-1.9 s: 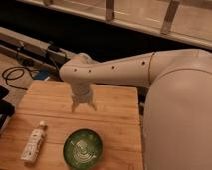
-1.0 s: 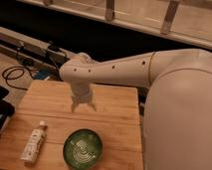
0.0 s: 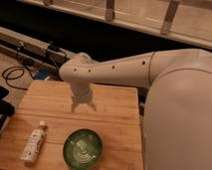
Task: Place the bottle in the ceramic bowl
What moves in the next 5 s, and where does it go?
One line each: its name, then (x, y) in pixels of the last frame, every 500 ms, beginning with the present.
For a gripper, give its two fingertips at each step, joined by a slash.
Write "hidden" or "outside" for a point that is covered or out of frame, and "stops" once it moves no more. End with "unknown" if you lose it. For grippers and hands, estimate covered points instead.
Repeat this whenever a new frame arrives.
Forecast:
robot's right gripper: (75, 111)/(96, 109) (70, 105)/(91, 102) (60, 101)/(80, 97) (60, 101)/(80, 97) (47, 107)/(67, 100) (42, 110)/(63, 103) (40, 112)/(60, 104) (28, 127)/(50, 117) (22, 133)/(43, 123) (23, 133)/(44, 123) (26, 136)/(47, 127)

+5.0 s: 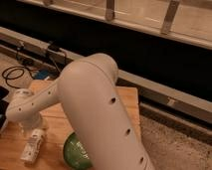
white plastic bottle: (34, 144) (34, 144) (36, 142) (42, 135) (50, 128) (54, 125) (58, 123) (61, 122) (61, 122) (64, 116) (69, 112)
robot's right gripper: (26, 136)/(47, 127) (28, 138)/(49, 131) (34, 136)/(44, 132) (43, 125)/(44, 124) (53, 117)/(54, 116) (55, 116)/(56, 115) (63, 111)/(65, 111) (64, 111)/(65, 110) (64, 111)/(66, 111) (67, 106)/(69, 105) (75, 99)/(77, 99)

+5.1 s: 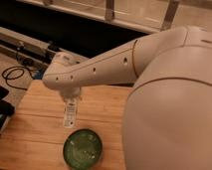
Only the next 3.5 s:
white plastic bottle: (71, 111) (70, 111) (77, 115) (84, 119) (86, 121) (86, 121) (88, 122) (87, 132)
robot's right gripper: (75, 99)/(77, 99) (75, 99)/(76, 99) (75, 100)/(77, 99) (87, 106)/(89, 106) (91, 109)/(93, 109) (89, 109)/(95, 109) (82, 109)/(103, 109) (79, 109)/(105, 108)

